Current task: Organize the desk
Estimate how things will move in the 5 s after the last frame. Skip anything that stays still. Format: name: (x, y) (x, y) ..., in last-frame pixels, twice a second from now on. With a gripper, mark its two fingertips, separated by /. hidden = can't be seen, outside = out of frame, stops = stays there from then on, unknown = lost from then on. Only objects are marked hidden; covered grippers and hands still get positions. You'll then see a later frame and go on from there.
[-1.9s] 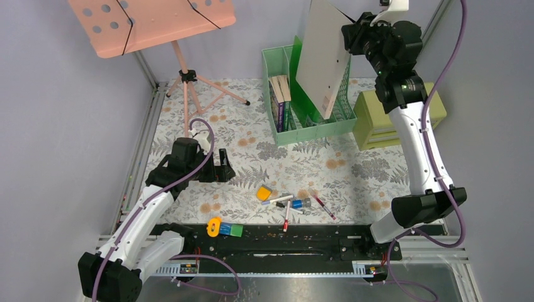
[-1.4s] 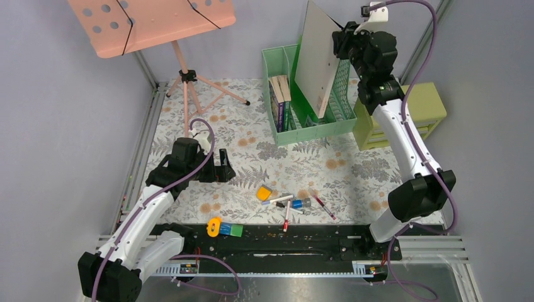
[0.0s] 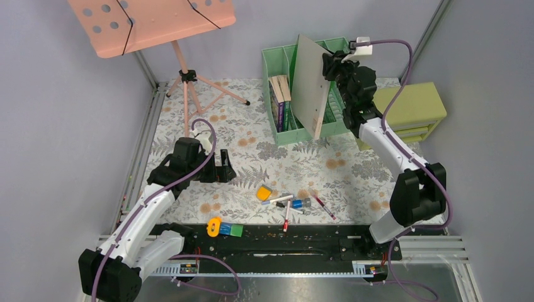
beige folder: (310, 86) (313, 91) (313, 92) (312, 88) (311, 86) (310, 86) (310, 86) (310, 86) (312, 85) (311, 75) (311, 71)
bright green folder: (304, 83) (304, 83) (304, 83) (307, 82) (314, 82) (315, 82) (315, 82) (315, 82) (306, 82) (309, 82) (313, 82)
robot's right gripper: (324, 54)/(329, 54) (327, 63)/(333, 62) (322, 82)/(333, 81) (323, 91)/(329, 90) (316, 82)/(333, 81) (321, 49)/(346, 48) (317, 62)/(330, 63) (319, 64)/(324, 64) (324, 66)/(329, 66) (325, 52)/(330, 51) (324, 56)/(329, 56)

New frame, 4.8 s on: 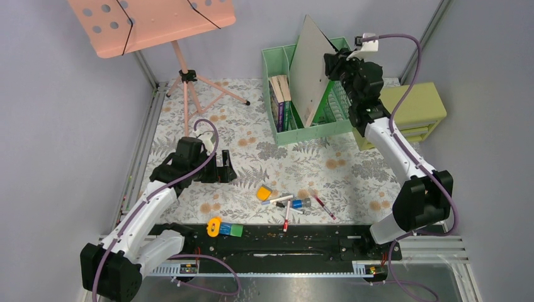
beige folder: (311, 72) (310, 69) (309, 75) (309, 83) stops
robot's left gripper: (215, 175)/(236, 176) (215, 176)/(236, 176) (215, 176)/(236, 177) (215, 176)/(236, 177) (215, 176)/(237, 177) (215, 176)/(236, 176) (215, 175)/(237, 175) (207, 164)/(229, 165) (206, 162)/(228, 167) (211, 162)/(232, 167) (213, 163)/(233, 168)
robot's right gripper: (325, 54)/(330, 54) (323, 54)/(329, 54) (319, 62)/(323, 62) (314, 65)/(329, 65) (322, 64)/(344, 66) (330, 106)/(352, 109) (341, 139)/(356, 151) (362, 144)/(371, 161) (384, 136)/(387, 150) (383, 126)/(384, 137) (370, 118)/(372, 130)

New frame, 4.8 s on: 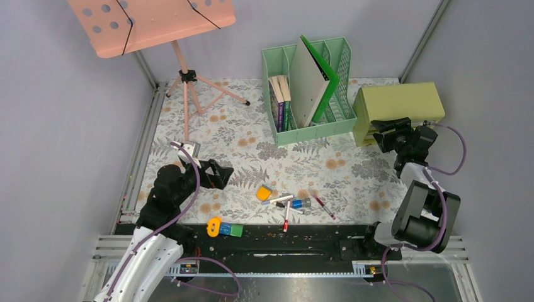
robot's right gripper: (372, 121)/(374, 133) (364, 111)/(367, 123) (369, 110)/(371, 125) (373, 107)/(374, 121) (373, 108)/(373, 120) (370, 116)/(370, 122) (370, 111)/(371, 127) (372, 107)/(373, 122) (372, 107)/(372, 119) (374, 111)/(375, 118) (372, 115)/(373, 127)

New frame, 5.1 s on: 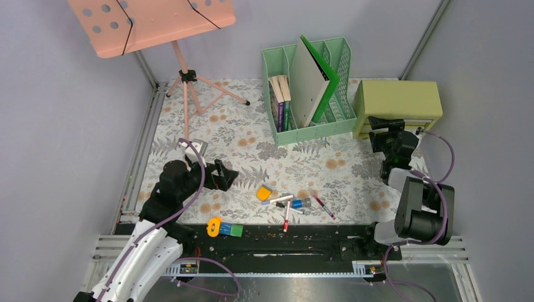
beige folder: (309, 84) (309, 84) (309, 84) (309, 84) (309, 84) (307, 85) (305, 85) (301, 86) (297, 85) stops
bright green folder: (316, 81) (316, 81) (316, 81) (316, 81) (316, 81) (315, 81) (313, 82) (309, 83) (305, 83) stops
olive green drawer box: (397, 109) (397, 109) (397, 108) (397, 108) (397, 108) (396, 114) (395, 120) (392, 126) (387, 130) stops
purple book: (278, 104) (278, 104) (278, 104) (278, 104) (278, 104) (276, 104) (274, 103) (270, 102) (266, 101) stops
dark green book: (285, 103) (285, 103) (285, 103) (285, 103) (285, 103) (284, 103) (283, 103) (278, 101) (274, 100) stops
robot's left gripper: (218, 166)/(238, 172) (218, 166)/(238, 172) (219, 167)/(239, 173) (219, 167)/(239, 173) (219, 167)/(239, 173) (220, 168)/(239, 173) (220, 168)/(239, 173) (220, 168)/(239, 173) (220, 168)/(239, 173) (219, 168)/(239, 174) (230, 168)/(249, 166)
robot's right gripper: (370, 117)/(371, 131) (370, 109)/(370, 124) (371, 104)/(370, 117) (371, 104)/(370, 116) (371, 106)/(370, 116) (373, 112)/(372, 123) (372, 123)/(371, 133) (365, 128)/(365, 138) (355, 128)/(355, 138) (337, 122)/(339, 131) (348, 108)/(362, 122)

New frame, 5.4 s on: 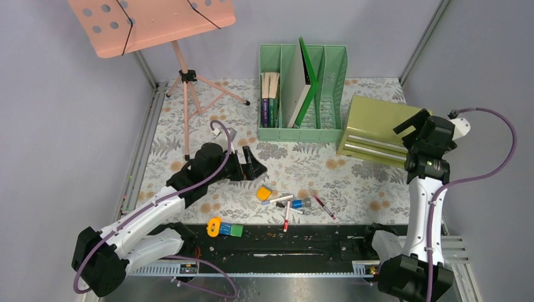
robot's left gripper: (248, 168)/(266, 168) (248, 169)/(266, 169) (247, 169)/(266, 169) (247, 169)/(266, 169) (269, 166)/(287, 166) (336, 160)/(351, 164) (351, 152)/(360, 154) (339, 138)/(348, 137) stops
robot's right gripper: (404, 126)/(422, 146) (423, 132)/(442, 153) (426, 146)/(439, 167) (411, 145)/(420, 160) (392, 143)/(400, 157) (395, 102)/(408, 115) (394, 89)/(408, 102) (394, 75)/(407, 90) (396, 77)/(399, 82) (379, 76)/(379, 76) (371, 94)/(371, 94)

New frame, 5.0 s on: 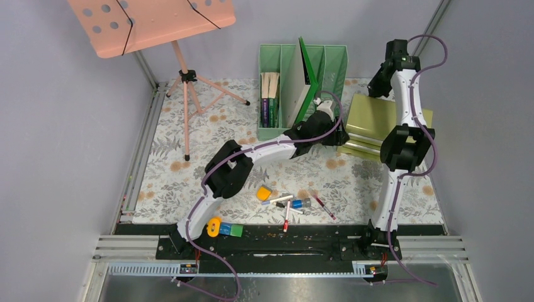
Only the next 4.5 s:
robot's left gripper: (338, 137)/(348, 137) (339, 138)/(348, 138) (337, 139)/(345, 139) (337, 141)/(344, 141) (331, 135)/(339, 134) (339, 151)/(345, 151) (350, 150)/(353, 150) (348, 140)/(351, 139) (343, 136)/(350, 133) (353, 130)/(356, 126)
robot's right gripper: (370, 96)/(370, 96) (367, 97)/(367, 97) (365, 98)/(365, 98) (364, 107)/(364, 107) (362, 122)/(362, 122) (372, 121)/(372, 121) (384, 120)/(384, 120) (389, 123)/(390, 124) stops

